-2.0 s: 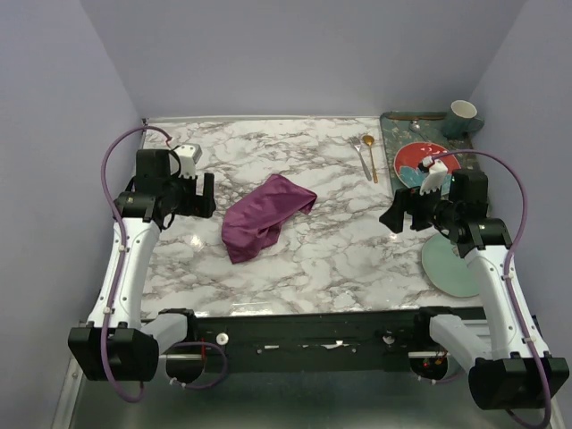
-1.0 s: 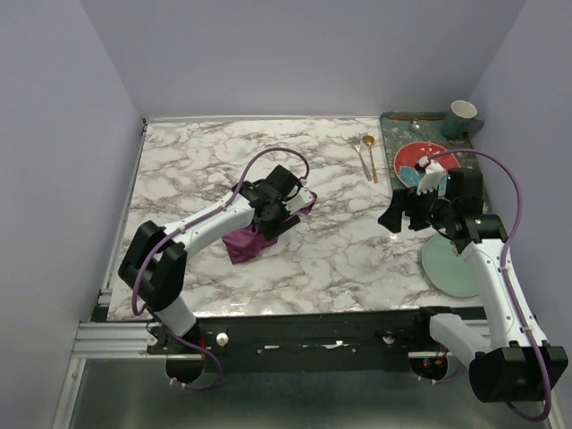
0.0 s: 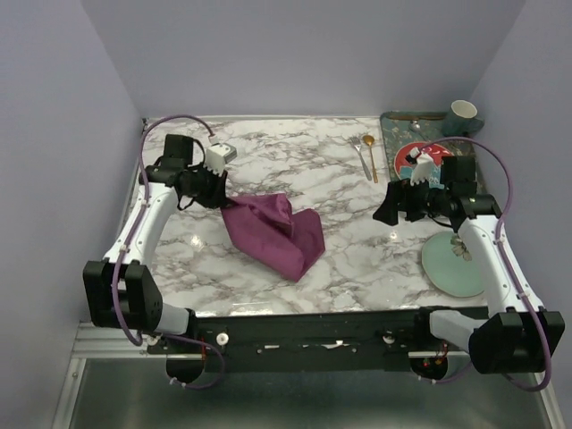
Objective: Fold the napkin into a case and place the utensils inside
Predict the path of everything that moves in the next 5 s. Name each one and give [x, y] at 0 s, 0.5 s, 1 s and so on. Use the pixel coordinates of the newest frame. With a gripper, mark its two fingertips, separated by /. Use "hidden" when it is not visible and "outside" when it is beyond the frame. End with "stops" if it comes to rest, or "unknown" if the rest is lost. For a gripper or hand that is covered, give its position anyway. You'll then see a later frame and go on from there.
purple cloth napkin: [275, 232] [272, 241] [272, 241] [272, 241] [273, 241] [278, 242] [277, 244] [269, 247] stops
robot's left gripper: [226, 202]/[228, 203] [241, 221]/[248, 233] [277, 232]/[277, 246] [269, 234]/[269, 234] [204, 213]/[204, 213] [248, 202]/[263, 222] [271, 221]/[271, 221] [171, 236]/[171, 236] [160, 230]/[179, 241] [230, 178]/[245, 190] [254, 191]/[254, 191]
robot's right gripper: [374, 215]/[396, 208] [353, 225]/[370, 219] [321, 223]/[335, 220] [304, 228]/[315, 226] [317, 229]/[317, 229] [323, 232]/[323, 232] [327, 235]/[327, 235] [347, 241]/[347, 241] [353, 239]/[353, 239] [352, 237]/[352, 237] [352, 229]/[352, 229]

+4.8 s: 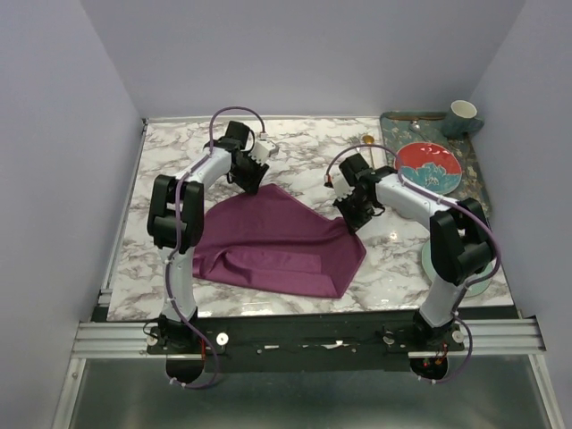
purple cloth napkin: [271, 245] [275, 248] [280, 254] [282, 256] [282, 256] [282, 256] [282, 256] [282, 256] [282, 256] [272, 252] [255, 251]
robot's left gripper: [250, 187]/[255, 192] [250, 205]/[250, 205] [245, 234]/[247, 252] [264, 222]/[268, 240] [251, 230]/[258, 244] [256, 239]/[263, 247] [268, 245]/[270, 249] [274, 246]/[277, 254] [269, 253]/[272, 259] [256, 234]/[256, 234] [203, 187]/[203, 187]
robot's right gripper: [352, 232]/[352, 232] [350, 226]/[350, 226] [352, 235]/[352, 235] [351, 236]/[351, 236] [351, 236]/[351, 236] [351, 236]/[351, 236] [351, 236]/[351, 236] [351, 236]/[351, 236] [351, 236]/[351, 236] [348, 232]/[348, 232] [305, 268]/[311, 255]

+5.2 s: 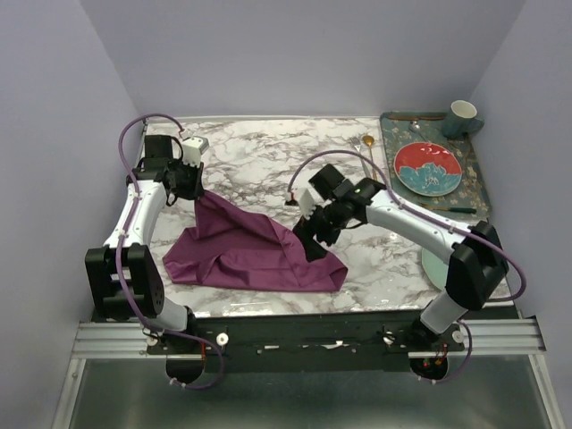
purple cloth napkin: [248, 252] [248, 254] [248, 255] [248, 255] [248, 254] [251, 249] [267, 228] [283, 208] [294, 196] [283, 220] [282, 212]
robot's left gripper: [204, 192]/[204, 192] [206, 198]/[206, 198] [207, 200]/[207, 200] [208, 202]/[208, 202] [209, 203]/[209, 203] [207, 192]/[207, 192] [193, 141]/[193, 141] [168, 155]/[168, 155] [156, 146]/[156, 146] [183, 152]/[183, 152] [204, 155]/[204, 155]
robot's right gripper: [308, 259]/[318, 242] [306, 265]/[312, 254] [298, 282]/[304, 270] [297, 287]/[304, 273] [301, 274]/[304, 268] [317, 244]/[317, 244] [353, 162]/[353, 162] [414, 117]/[414, 117] [439, 109]/[439, 109] [360, 124]/[360, 124] [338, 135]/[338, 135]

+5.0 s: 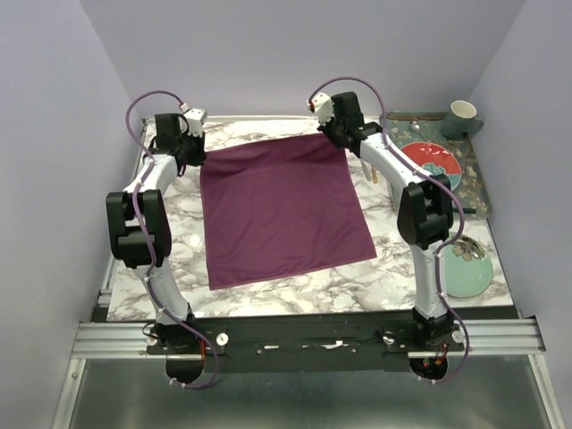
purple cloth napkin: [282, 211] [285, 222] [287, 233] [285, 238] [284, 239] [284, 240] [283, 242] [283, 246] [282, 247] [281, 250] [281, 244]
robot's left gripper: [205, 155]/[205, 155] [212, 173]/[212, 173] [222, 239]/[222, 239] [216, 240]/[216, 240] [214, 241]/[215, 246] [211, 245]/[211, 245] [206, 248]/[206, 248] [205, 271]/[205, 271] [201, 262]/[201, 262] [202, 290]/[202, 290] [202, 271]/[202, 271]
robot's right gripper: [338, 135]/[338, 135] [349, 155]/[349, 155] [355, 205]/[355, 205] [356, 231]/[356, 231] [358, 241]/[358, 241] [358, 239]/[358, 239] [360, 237]/[360, 237] [359, 256]/[359, 256] [361, 251]/[361, 251] [358, 263]/[358, 263] [358, 263]/[358, 263]

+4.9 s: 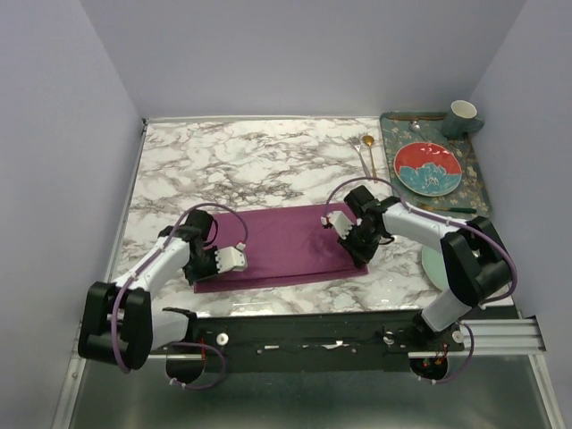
purple cloth napkin: [281, 248] [282, 232] [282, 234] [282, 235] [282, 235] [282, 235] [282, 236] [282, 236] [282, 234] stops
robot's left gripper: [201, 280]/[201, 280] [205, 252]/[205, 252] [203, 252]/[203, 252] [204, 261]/[204, 261] [204, 263]/[205, 269] [205, 266]/[205, 266] [201, 253]/[201, 253] [201, 262]/[201, 262] [202, 267]/[202, 267] [206, 216]/[206, 216] [204, 202]/[204, 202]
robot's right gripper: [358, 264]/[358, 264] [358, 253]/[358, 253] [358, 248]/[358, 248] [358, 251]/[358, 251] [358, 254]/[359, 252] [359, 253]/[359, 253] [359, 246]/[359, 246] [360, 251]/[360, 251] [358, 245]/[358, 245] [361, 174]/[361, 174] [365, 187]/[365, 187]

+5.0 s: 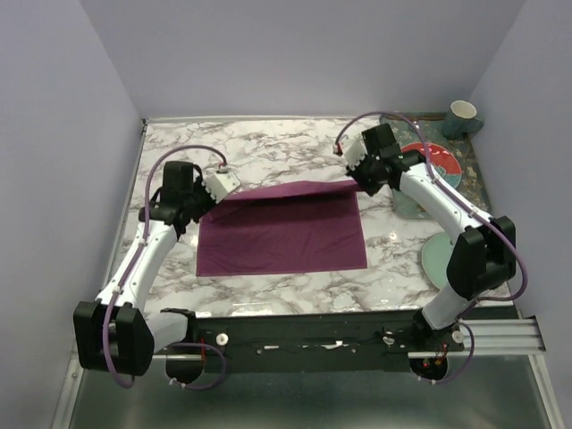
purple cloth napkin: [282, 230] [282, 233] [282, 231] [280, 214] [280, 229] [281, 235] stops
robot's left gripper: [204, 202]/[204, 202] [202, 247]/[202, 247] [195, 187]/[195, 187] [194, 155]/[194, 155] [200, 232]/[200, 232] [200, 257]/[200, 257] [199, 264]/[199, 264] [198, 264]/[198, 264] [198, 269]/[198, 269] [199, 273]/[199, 278] [205, 252]/[208, 265]
robot's right gripper: [365, 188]/[365, 188] [359, 233]/[359, 233] [357, 191]/[357, 191] [361, 160]/[361, 160] [360, 221]/[360, 221] [360, 238]/[360, 238] [357, 249]/[357, 249] [358, 248]/[358, 248] [359, 247]/[359, 247] [358, 251]/[361, 247] [349, 238]/[355, 229]

